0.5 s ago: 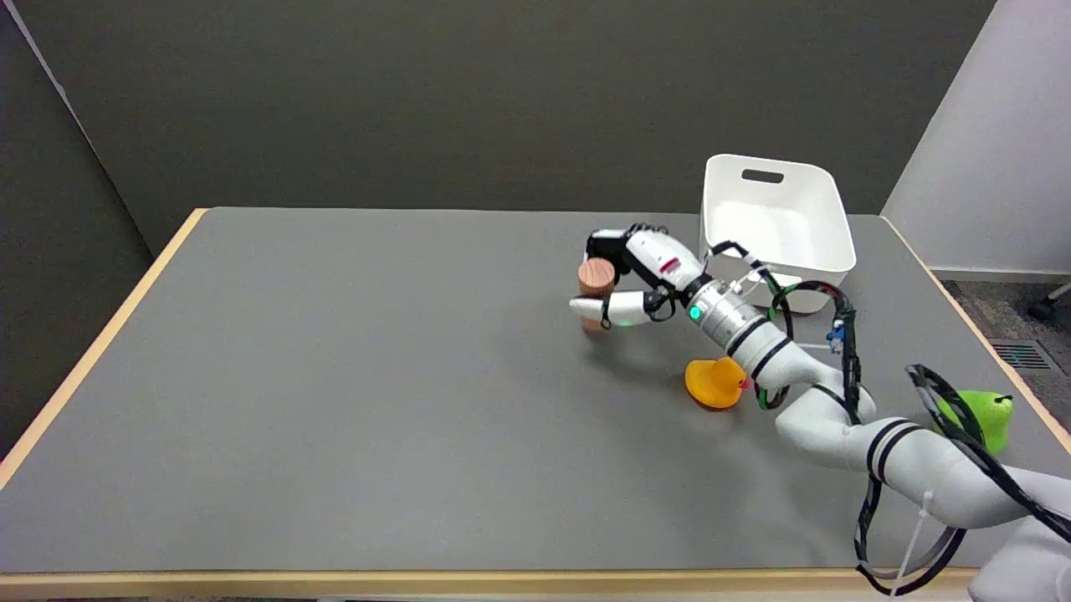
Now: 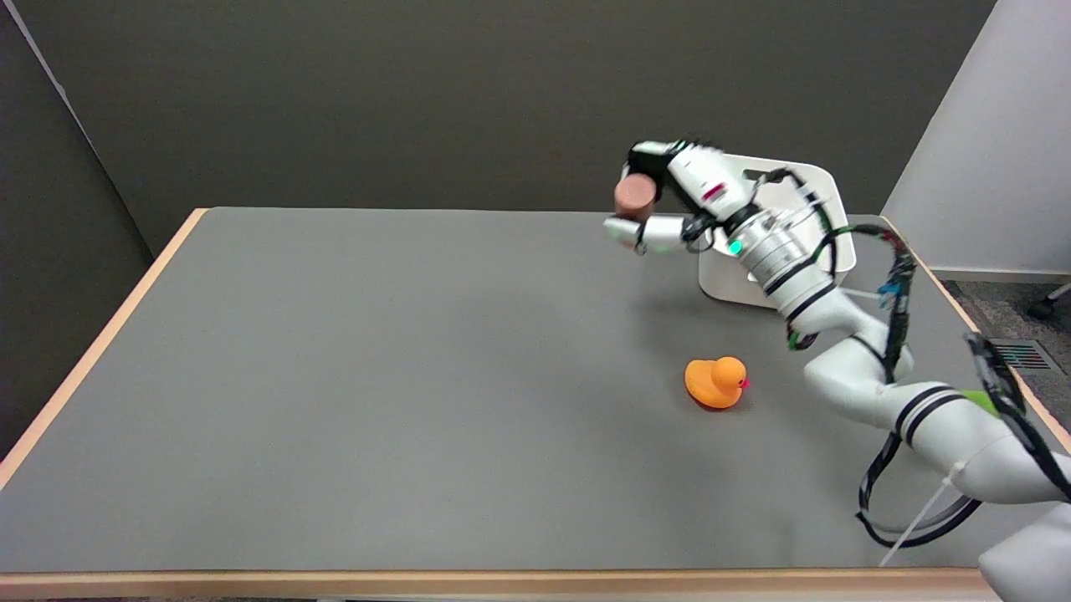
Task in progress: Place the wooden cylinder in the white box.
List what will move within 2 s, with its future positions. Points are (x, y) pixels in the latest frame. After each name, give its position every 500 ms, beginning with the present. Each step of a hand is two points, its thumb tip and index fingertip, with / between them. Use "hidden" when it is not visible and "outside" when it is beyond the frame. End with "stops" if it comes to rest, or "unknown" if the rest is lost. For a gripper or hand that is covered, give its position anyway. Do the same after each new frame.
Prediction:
wooden cylinder: (634, 211) (728, 155) (780, 197) (783, 241) (775, 247)
white robot hand: (606, 222)/(624, 176) (698, 164)/(725, 120) (751, 199)/(782, 164) (757, 233)/(784, 203) (755, 222)/(766, 186)

